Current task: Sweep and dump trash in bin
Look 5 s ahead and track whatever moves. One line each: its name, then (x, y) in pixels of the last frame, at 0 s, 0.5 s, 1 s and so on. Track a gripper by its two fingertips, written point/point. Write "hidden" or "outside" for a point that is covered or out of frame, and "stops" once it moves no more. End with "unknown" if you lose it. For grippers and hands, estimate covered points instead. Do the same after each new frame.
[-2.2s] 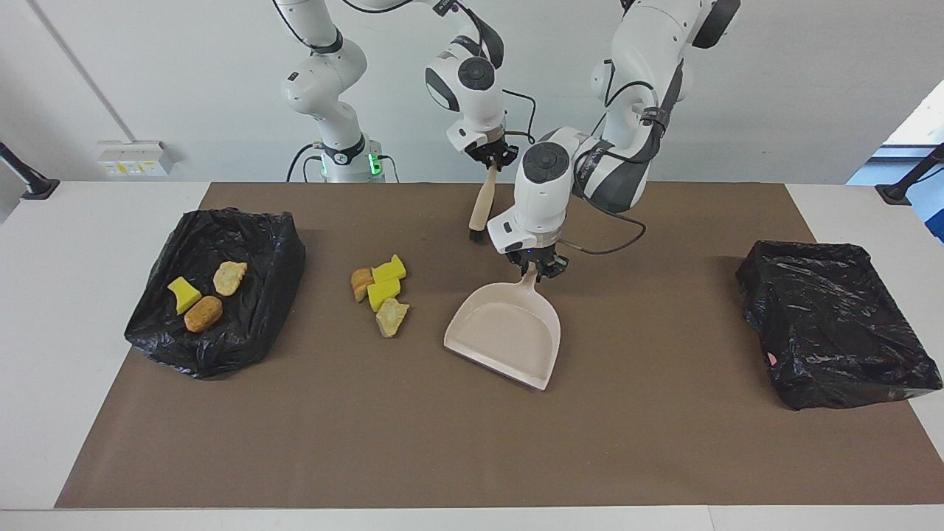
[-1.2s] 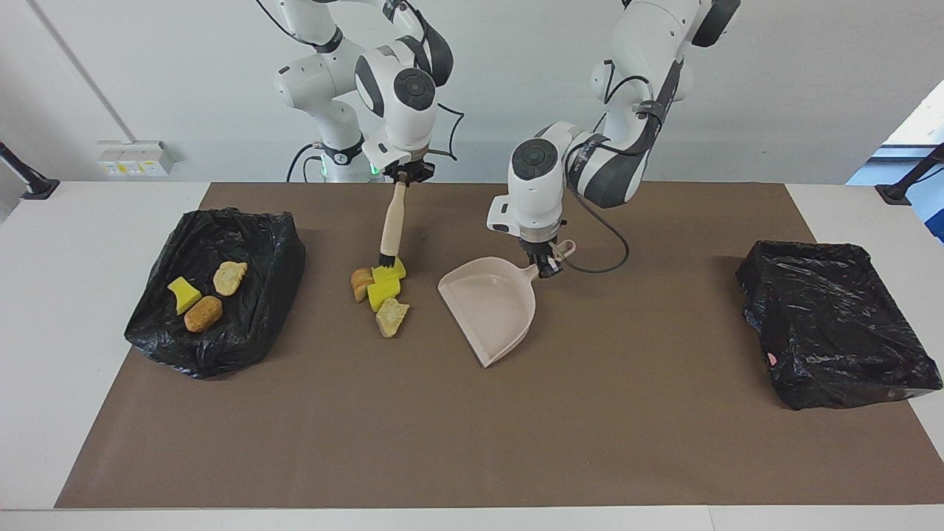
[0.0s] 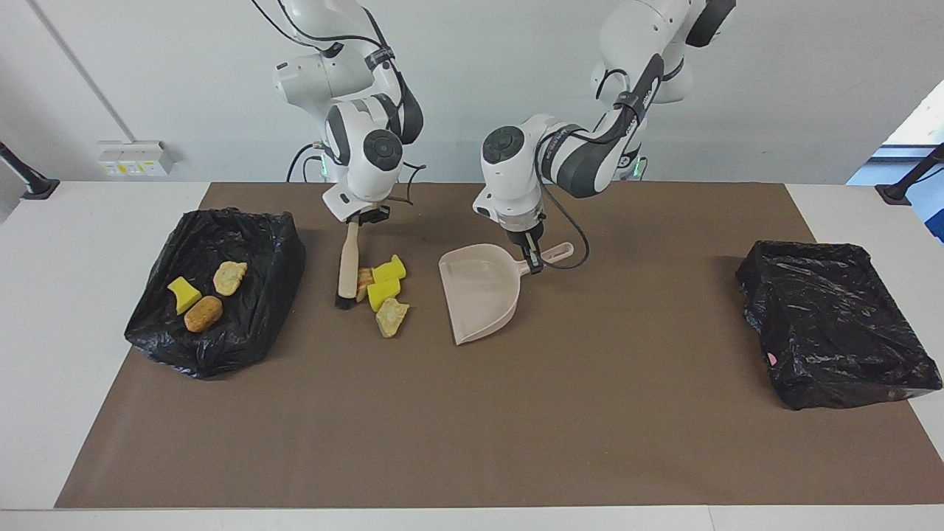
beige hand brush: (348, 263) (377, 259) (420, 255) (447, 250) (410, 260) (372, 271) (367, 307) (424, 304) (458, 290) (452, 284) (449, 269)
beige dustpan: (485, 289) (490, 283) (490, 282) (490, 282) (495, 285) (500, 289) (500, 289) (500, 289) (501, 289) (505, 286) (525, 282)
yellow and green sponge: (389, 270) (413, 263) (446, 250) (493, 254) (496, 257) (499, 260) (499, 260) (500, 258) (501, 259) (507, 257) (528, 252)
yellow sponge piece: (383, 292) (404, 295) (430, 311) (441, 311) (441, 311) (441, 311) (443, 310) (478, 299) (508, 305) (511, 302) (531, 299)
golden croissant piece: (364, 283) (393, 277) (435, 276) (475, 273) (479, 277) (482, 280) (483, 280) (490, 278) (494, 275) (499, 272) (519, 267)
pale bread piece: (391, 317) (397, 319) (398, 321) (398, 322) (398, 322) (398, 322) (402, 319) (450, 309) (490, 316) (490, 312) (507, 307)
robot's left gripper: (532, 262)/(536, 273) (536, 259)/(540, 270) (538, 258)/(542, 268) (539, 258)/(543, 269) (545, 261)/(550, 271) (546, 260)/(551, 270) (546, 260)/(551, 270) (546, 260)/(552, 270) (546, 260)/(552, 270) (548, 261)/(553, 271) (571, 264)/(575, 275)
robot's right gripper: (349, 221)/(360, 223) (375, 219)/(385, 220) (419, 216)/(429, 216) (451, 210)/(461, 209) (430, 206)/(440, 205) (365, 229)/(377, 229) (349, 262)/(360, 261) (403, 260)/(414, 257) (441, 248)/(451, 245) (442, 244)/(452, 242) (434, 225)/(445, 224)

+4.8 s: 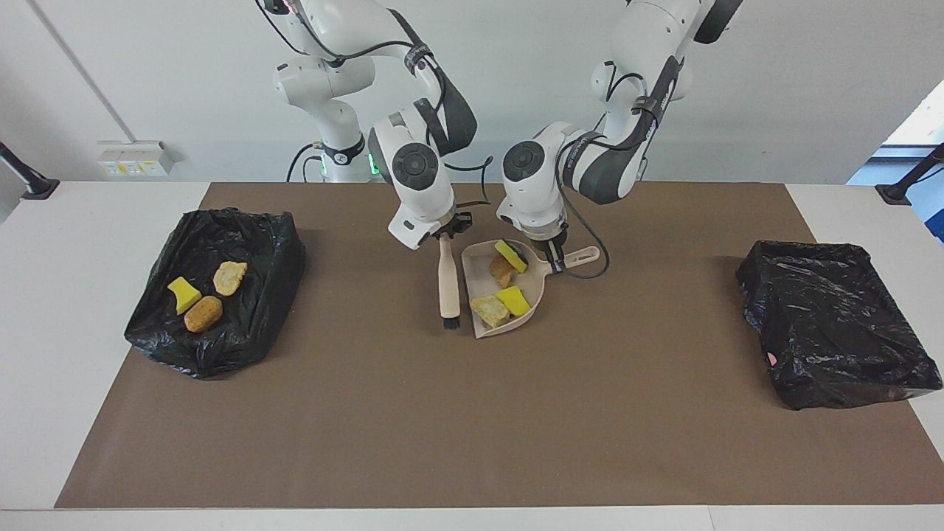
beige hand brush: (448, 280) (450, 256) (458, 240) (469, 235) stops
beige dustpan: (507, 285) (547, 278) (607, 267) (694, 253) (786, 246) (848, 262) (870, 279) (890, 288) (899, 277) (879, 275) (808, 300)
yellow and green sponge: (510, 255) (549, 249) (608, 237) (693, 220) (777, 211) (836, 230) (847, 250) (841, 267) (797, 277) (795, 276) hidden
yellow sponge piece: (513, 301) (552, 296) (613, 286) (707, 272) (810, 263) (868, 280) (876, 299) (873, 318) (852, 335) stops
golden croissant piece: (501, 270) (540, 263) (599, 252) (683, 238) (771, 230) (828, 248) (839, 267) (839, 296) (816, 345) stops
pale bread piece: (490, 310) (527, 304) (587, 293) (679, 279) (784, 270) (837, 288) (839, 315) (831, 327) (805, 302) (804, 301) hidden
robot's left gripper: (557, 263)/(561, 274) (591, 262)/(594, 274) (669, 246)/(673, 259) (759, 232)/(766, 245) (854, 216)/(866, 228) (926, 234)/(939, 246) outside outside outside outside (876, 255)/(890, 268)
robot's right gripper: (439, 236)/(450, 235) (431, 206)/(443, 206) (452, 198)/(464, 198) (466, 194)/(476, 194) (472, 196)/(482, 197) (467, 195)/(477, 196) (465, 198)/(475, 197) (466, 200)/(476, 200) (463, 202)/(480, 202) (461, 199)/(496, 199) (452, 192)/(490, 192)

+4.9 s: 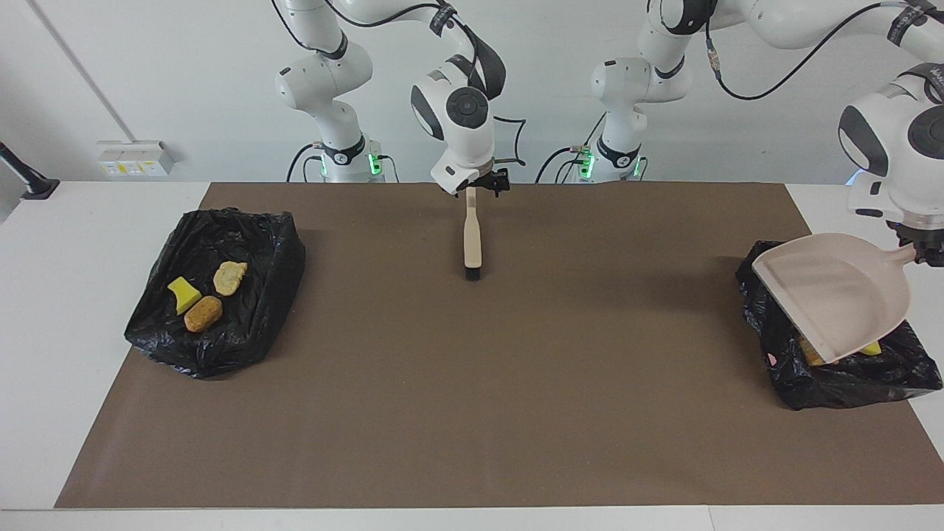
beige dustpan: (836, 291) (741, 322) (658, 339) (595, 348) (551, 354) (513, 359) (478, 364) stops
robot's left gripper: (908, 246)/(922, 259) (789, 270)/(803, 281) (682, 281)/(697, 289) (604, 285)/(619, 290) (545, 292)/(560, 294) (496, 301)/(510, 302) (475, 305)/(489, 307) (472, 307)/(489, 309) (463, 304)/(502, 308) (511, 288)/(558, 292) (597, 256)/(648, 257)
robot's right gripper: (458, 195)/(495, 194) (435, 183)/(475, 184) (393, 187)/(436, 188) (328, 197)/(376, 197) (277, 191)/(328, 196) (244, 176)/(297, 181) (232, 181)/(285, 186) (232, 179)/(284, 184) (218, 179)/(271, 185) (204, 180)/(257, 185) (208, 180)/(261, 184)

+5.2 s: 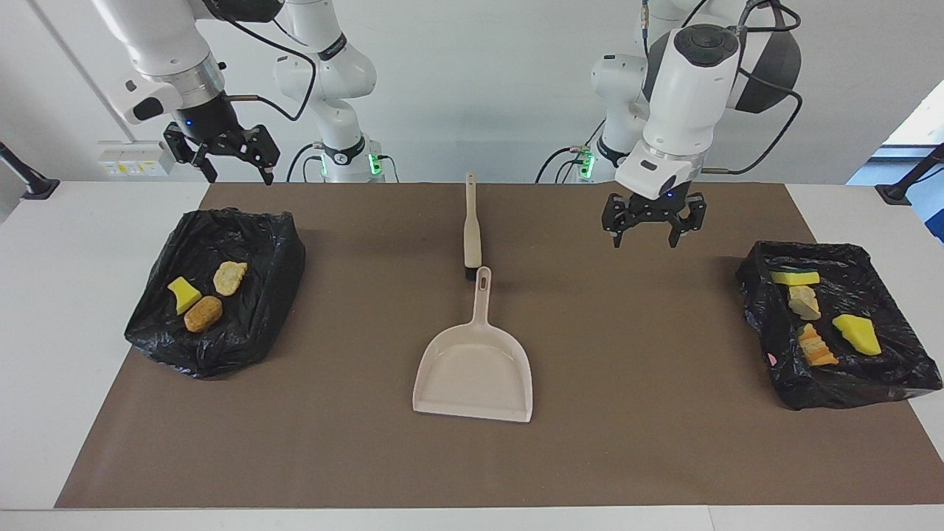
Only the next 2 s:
robot's left gripper: (617, 245)/(669, 245) (684, 219)/(738, 222) (723, 179)/(779, 184) stops

